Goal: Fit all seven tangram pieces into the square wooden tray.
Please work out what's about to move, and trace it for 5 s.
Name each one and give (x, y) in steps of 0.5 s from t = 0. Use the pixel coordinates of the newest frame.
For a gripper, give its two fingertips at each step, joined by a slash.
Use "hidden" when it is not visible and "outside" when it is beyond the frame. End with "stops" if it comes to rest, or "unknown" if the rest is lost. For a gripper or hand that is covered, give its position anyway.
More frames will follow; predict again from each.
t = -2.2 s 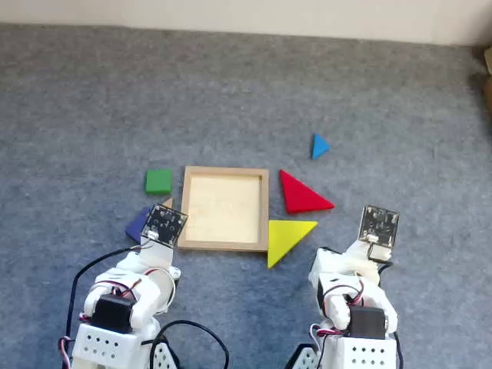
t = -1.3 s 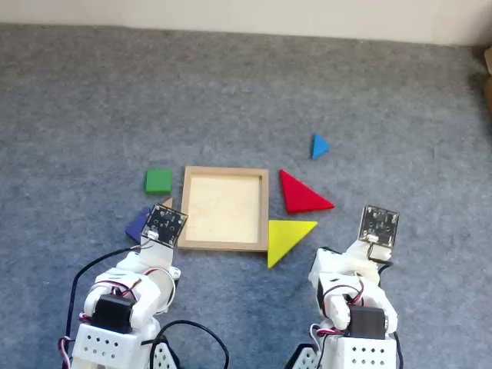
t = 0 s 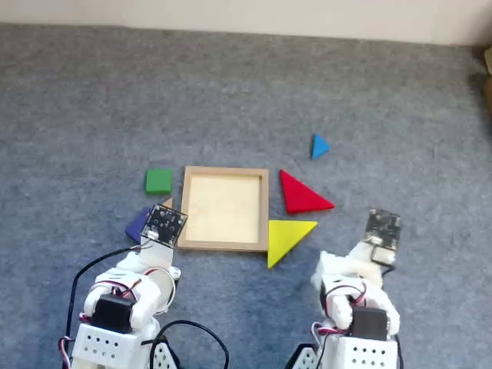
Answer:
red triangle: (301, 196) (301, 196) (301, 196) hidden hidden hidden hidden (309, 198) (319, 204) (334, 213) (337, 216)
right gripper: (346, 261)/(354, 263) (356, 225)/(365, 226) (334, 200)/(343, 197) (314, 201)/(327, 193) (295, 208)/(313, 194) (292, 208)/(315, 192) (293, 208)/(318, 191) (295, 207)/(320, 191) (307, 208)/(332, 197) (323, 211)/(349, 205) (326, 214)/(351, 207)

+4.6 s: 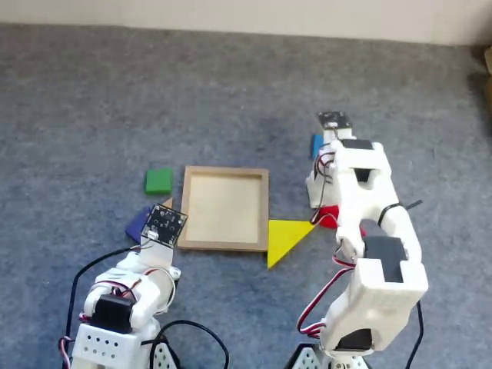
red triangle: (337, 215) (337, 216) (338, 217) (338, 218) (327, 213) (301, 207) (264, 207) (255, 209) (255, 209) stops
right gripper: (327, 211)/(352, 207) (326, 215)/(351, 207) (326, 217)/(350, 208) (327, 219)/(350, 210) (316, 215)/(338, 206) (289, 209)/(312, 201) (252, 207)/(275, 204) (243, 207)/(266, 206) (243, 208)/(266, 205) (244, 212)/(266, 205) (245, 217)/(266, 207)

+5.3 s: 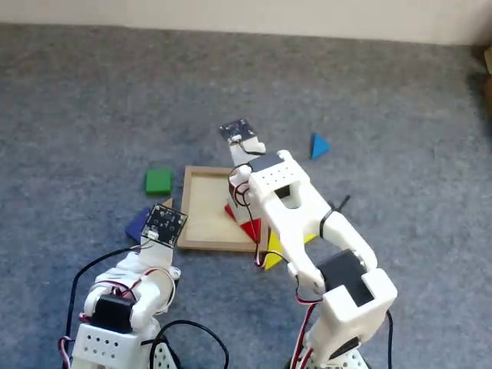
right gripper: (241, 218)/(263, 208) (250, 220)/(272, 210) (261, 219)/(283, 210) (272, 222)/(295, 221) (283, 226)/(306, 232) (294, 229)/(318, 243) (287, 231)/(312, 245) (281, 232)/(306, 248) (276, 232)/(303, 249) stops

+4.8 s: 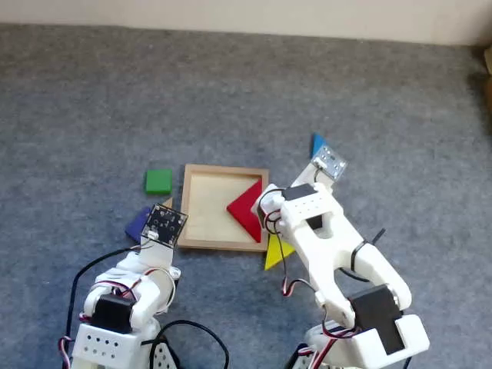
yellow triangle: (286, 241) (289, 245) (290, 246) (289, 247) (289, 248) (290, 249) (290, 250) (293, 251) (299, 250) (303, 237) (302, 220)
right gripper: (274, 231)/(303, 250) (278, 234)/(306, 255) (275, 236)/(305, 256) (273, 239)/(304, 256) (274, 240)/(303, 256) (274, 241)/(303, 257) (275, 242)/(302, 258) (279, 243)/(304, 256) (285, 241)/(310, 249) (289, 233)/(314, 232) (280, 214)/(301, 203)

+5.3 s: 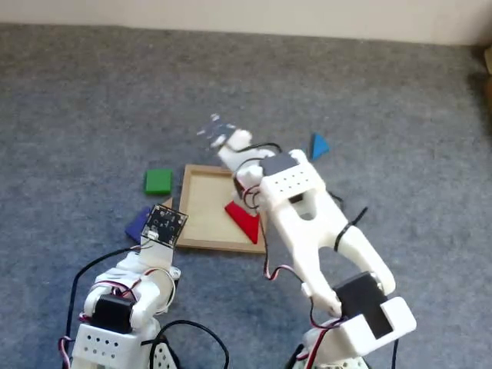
right gripper: (264, 204)/(281, 187) (235, 206)/(242, 184) (224, 198)/(230, 175) (226, 197)/(234, 171) (268, 177)/(286, 163) (310, 155)/(336, 154) (309, 149)/(334, 150) (312, 148)/(334, 148) (314, 148)/(330, 148) stops

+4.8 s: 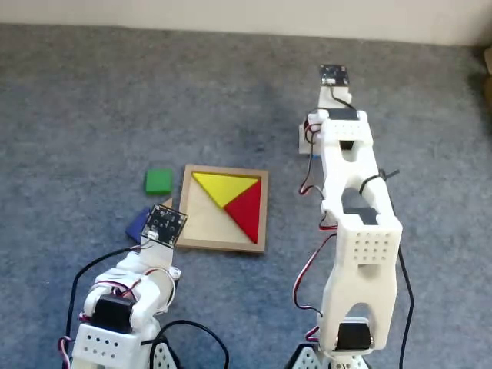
small light blue triangle: (320, 147) (323, 148) (319, 158) (297, 168) (268, 189) (241, 224) hidden (228, 231) (225, 231) (223, 229) (221, 228)
right gripper: (314, 148)/(327, 148) (317, 148)/(330, 148) (313, 158)/(326, 156) (291, 168)/(303, 165) (262, 190)/(274, 185) (236, 228)/(246, 219) (229, 241)/(236, 230) (226, 238)/(233, 227) (224, 237)/(232, 226) (222, 236)/(230, 225) (220, 234)/(229, 224)

